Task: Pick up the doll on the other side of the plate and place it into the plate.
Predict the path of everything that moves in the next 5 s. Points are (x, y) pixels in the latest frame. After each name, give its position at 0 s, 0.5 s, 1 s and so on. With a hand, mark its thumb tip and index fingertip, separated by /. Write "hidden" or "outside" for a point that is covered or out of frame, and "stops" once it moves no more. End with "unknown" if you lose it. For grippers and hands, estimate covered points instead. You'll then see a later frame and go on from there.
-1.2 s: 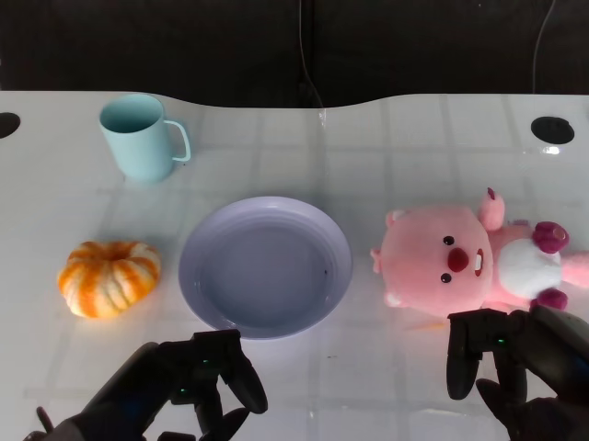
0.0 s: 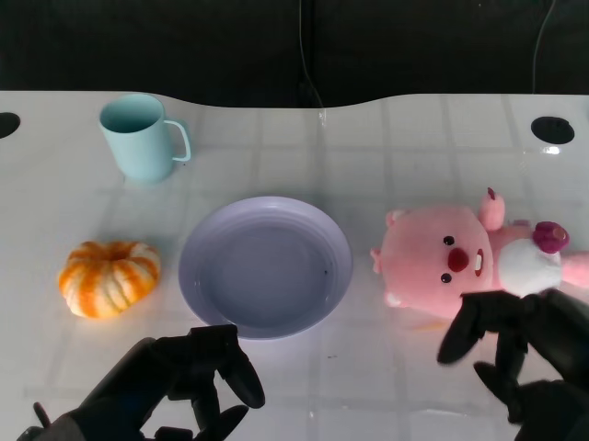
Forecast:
pink plush doll: (477, 264) (477, 264) (477, 264) (478, 262) (480, 259) (477, 250) (469, 246) (461, 245) (459, 237) (431, 205) (363, 182)
hand on the left: (247, 407)/(260, 405) (249, 410)/(262, 407) (255, 411)/(267, 409) (256, 408)/(269, 406) (257, 406)/(270, 405) (258, 406)/(271, 406) (259, 405)/(273, 406) (258, 402)/(273, 404) (255, 400)/(270, 403) (256, 401)/(270, 403) (261, 401)/(275, 403)
hand on the right: (475, 364)/(443, 361) (475, 340)/(451, 254) (500, 330)/(484, 200) (511, 320)/(489, 202) (503, 302)/(483, 214) (496, 290)/(482, 214) (487, 280)/(473, 213) (477, 273)/(465, 216) (477, 262)/(467, 208) (453, 227)/(438, 171) (386, 198)/(369, 141)

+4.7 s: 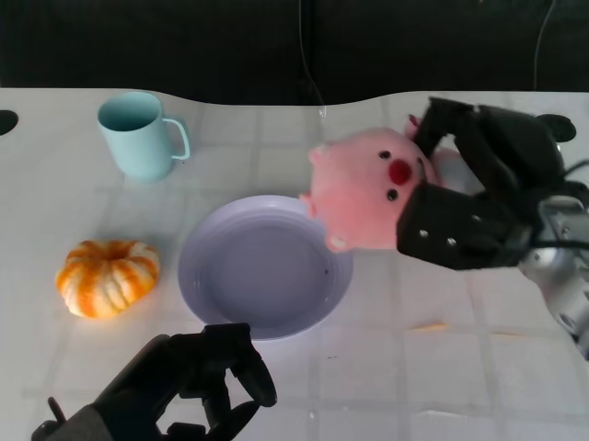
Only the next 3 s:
pink plush doll: (412, 187) (329, 178) (269, 223) (265, 237) (262, 252) stops
hand on the left: (258, 402)/(271, 403) (263, 401)/(278, 402) (263, 398)/(277, 400) (268, 399)/(282, 400) (273, 400)/(286, 400) (277, 401)/(291, 400) (273, 398)/(286, 396)
hand on the right: (434, 208)/(418, 152) (353, 191)/(337, 134) (287, 235)/(268, 182) (306, 245)/(272, 173) (326, 254)/(276, 164) (396, 296)/(355, 217) (458, 336)/(426, 314)

